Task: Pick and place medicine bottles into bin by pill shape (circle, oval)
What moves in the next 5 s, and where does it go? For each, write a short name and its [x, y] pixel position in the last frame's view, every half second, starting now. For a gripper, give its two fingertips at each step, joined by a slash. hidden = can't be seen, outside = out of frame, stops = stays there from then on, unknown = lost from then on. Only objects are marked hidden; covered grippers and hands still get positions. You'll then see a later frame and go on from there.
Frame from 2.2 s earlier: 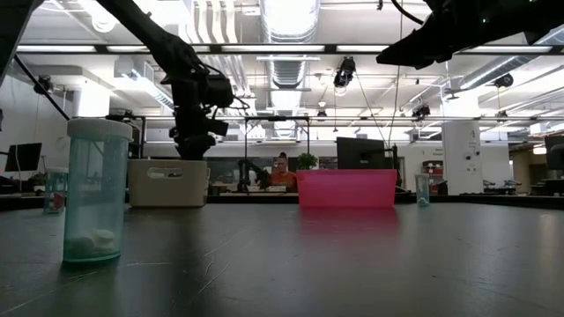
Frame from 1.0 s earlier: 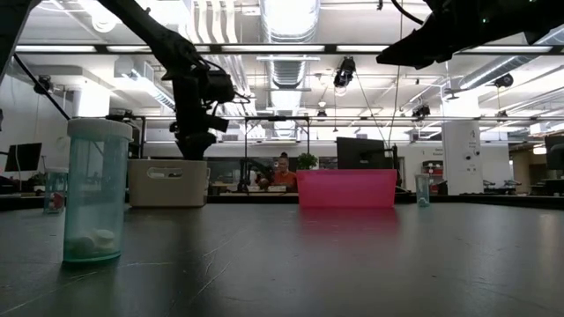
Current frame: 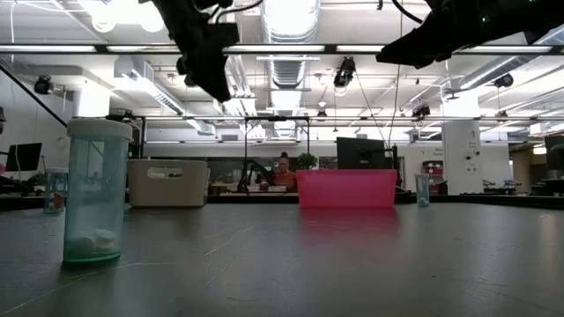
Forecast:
left gripper: [224, 104]/[231, 101] [245, 78]/[252, 70] [246, 69]/[250, 65] [241, 68]/[245, 63] [235, 47]/[239, 41] [232, 38]/[237, 32] [231, 62]/[235, 56] [230, 70]/[233, 64] [230, 71]/[233, 64] stops
right gripper: [376, 56]/[378, 62] [379, 39]/[374, 53] [372, 42]/[370, 61] [363, 55]/[362, 75] [357, 72]/[360, 90] [372, 114]/[384, 122] [401, 145]/[417, 147] [408, 163]/[425, 165] [409, 171]/[428, 172] [411, 176]/[428, 176] [413, 181]/[428, 178]

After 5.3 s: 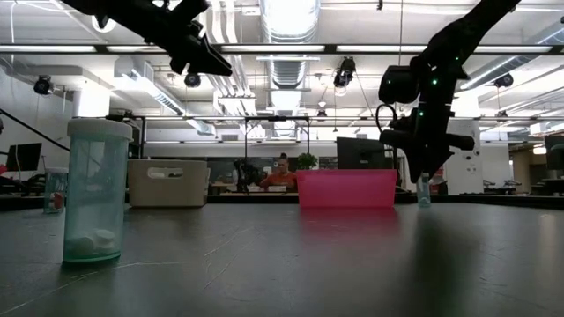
small teal pill bottle: [424, 191] [417, 159] [386, 135] [376, 152] [367, 170] hidden hidden hidden hidden hidden hidden
left gripper: [231, 77]/[233, 70] [230, 77]/[232, 70] [230, 77]/[232, 71] [230, 77]/[232, 71] [230, 77]/[232, 71] [230, 77]/[232, 71] [230, 77]/[232, 71] [231, 75]/[234, 69] [237, 52]/[239, 43] [243, 25]/[246, 11] [272, 10]/[270, 5]
right gripper: [414, 183]/[428, 180] [408, 153]/[421, 151] [378, 127]/[390, 126] [369, 145]/[382, 144] [360, 163]/[373, 163] [358, 177]/[371, 176] [357, 175]/[372, 176] [362, 142]/[373, 144] [370, 97]/[375, 102] [378, 50]/[377, 60] [402, 16]/[396, 24]

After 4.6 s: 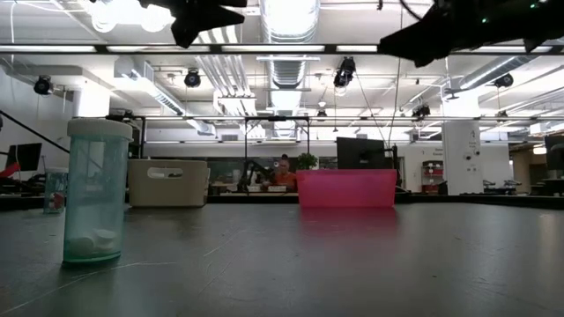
teal bottle with red pills: [55, 190] [55, 190] [55, 190] [55, 190] [55, 190] [55, 190] [55, 190] [55, 190] [73, 179] [132, 134] [173, 125]
left gripper: [244, 19]/[247, 4] [280, 9]/[279, 4] [210, 38]/[219, 29] [129, 81]/[145, 77] [71, 130]/[87, 131] [50, 155]/[69, 159] [45, 166]/[67, 172] [46, 176]/[66, 183] [62, 169]/[79, 172] [125, 128]/[138, 125] [167, 122]/[179, 119]
right gripper: [380, 41]/[377, 51] [406, 12]/[400, 21] outside outside outside outside outside outside outside outside outside

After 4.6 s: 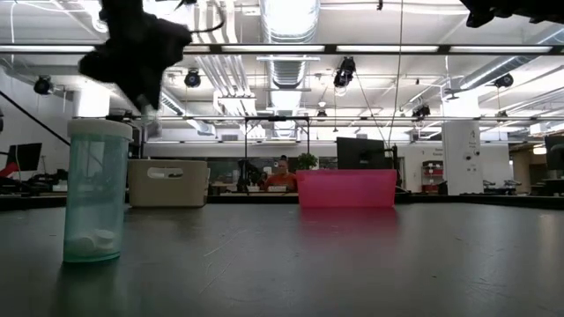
teal bottle with red pills: [151, 119] [178, 127] [187, 144] [181, 165] hidden hidden hidden hidden hidden hidden hidden
left gripper: [144, 114]/[157, 110] [173, 123]/[184, 121] [182, 139]/[192, 139] [175, 159]/[187, 158] [173, 174]/[185, 173] [172, 179]/[189, 178] [189, 151]/[206, 147] [221, 104]/[231, 97] [245, 65]/[250, 55] [253, 41]/[257, 33] [252, 44]/[256, 40]
right gripper: outside outside outside outside outside outside outside outside outside [439, 20]/[458, 18] [520, 90]/[539, 99]

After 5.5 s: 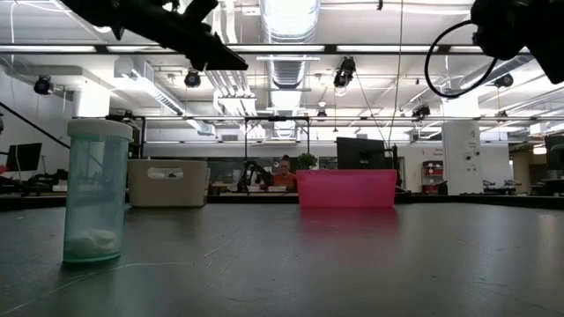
amber pill bottle: hidden hidden hidden hidden hidden hidden [481, 131] [391, 122] [352, 131] [348, 157] [347, 179]
right gripper: [554, 85]/[562, 88] outside outside outside outside outside [466, 125]/[486, 126] [380, 116]/[396, 115] [344, 126]/[356, 125] [339, 153]/[353, 152] [339, 176]/[352, 174]

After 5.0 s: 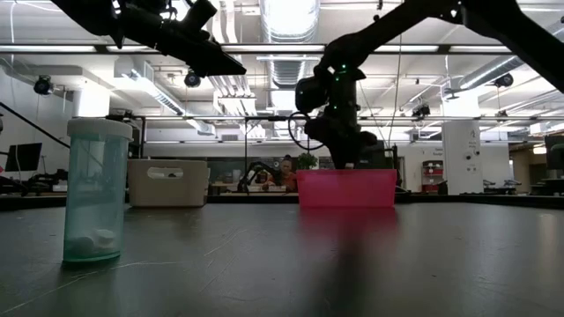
right gripper: [339, 176]/[352, 174] [333, 176]/[346, 175] [328, 176]/[342, 176] [323, 175]/[339, 176] [321, 143]/[335, 146] [339, 104]/[345, 113] [368, 72]/[364, 90] [398, 41]/[383, 66] outside outside outside

